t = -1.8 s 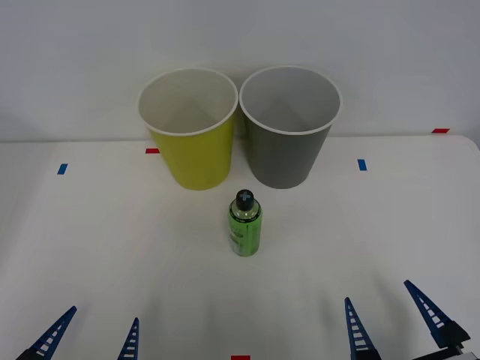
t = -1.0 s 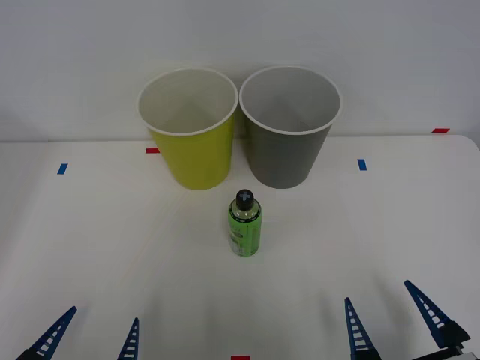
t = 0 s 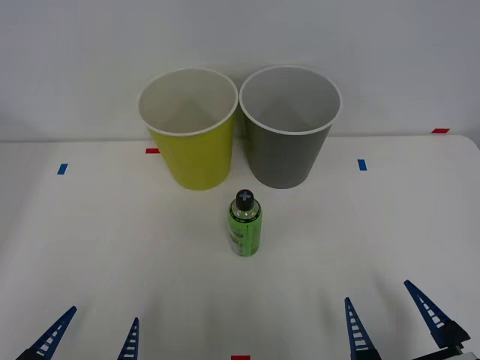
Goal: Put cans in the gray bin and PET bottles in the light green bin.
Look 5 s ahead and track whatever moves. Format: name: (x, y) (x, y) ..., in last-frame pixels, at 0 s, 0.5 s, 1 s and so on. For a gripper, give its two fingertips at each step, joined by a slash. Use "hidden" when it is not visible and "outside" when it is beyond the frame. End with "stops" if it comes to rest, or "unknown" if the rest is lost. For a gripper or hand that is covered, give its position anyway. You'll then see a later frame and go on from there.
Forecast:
robot's right gripper: (347, 301)/(402, 285) (347, 301)/(402, 285) (347, 301)/(402, 285) (347, 301)/(402, 285) (347, 301)/(402, 285) (345, 305)/(400, 289) (318, 299)/(370, 281) (277, 270)/(327, 249) (240, 246)/(287, 227) (221, 226)/(267, 209) (225, 211)/(256, 199)

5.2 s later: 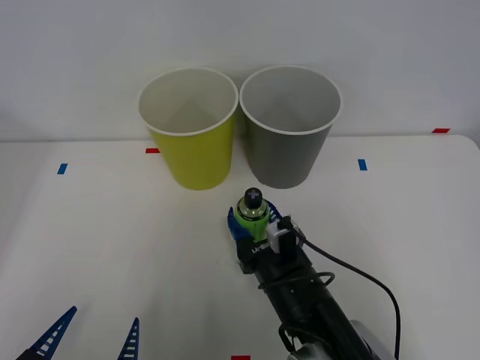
green PET bottle with black cap: (253, 223) (259, 214) (265, 197) (250, 143) (215, 76) (189, 40) (184, 55) (188, 95) (193, 134) (191, 143) (188, 146)
robot's right gripper: (232, 209)/(249, 202) (240, 200)/(249, 196) (246, 180)/(255, 176) (226, 131)/(236, 126) (180, 43)/(192, 38) outside (147, 12)/(158, 9) (122, 8)/outside (135, 17)/(195, 3) (207, 100)/(261, 82) (250, 165)/(300, 147)

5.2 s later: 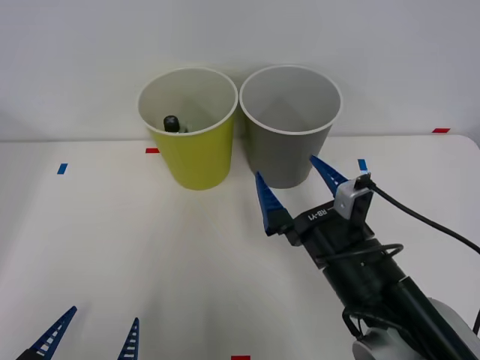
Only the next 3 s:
robot's right gripper: (256, 175)/(305, 159) (279, 194)/(330, 178) (321, 238)/(376, 225) (355, 284)/(416, 275) (363, 311)/(426, 304) (362, 316)/(424, 310) (362, 316)/(424, 310)

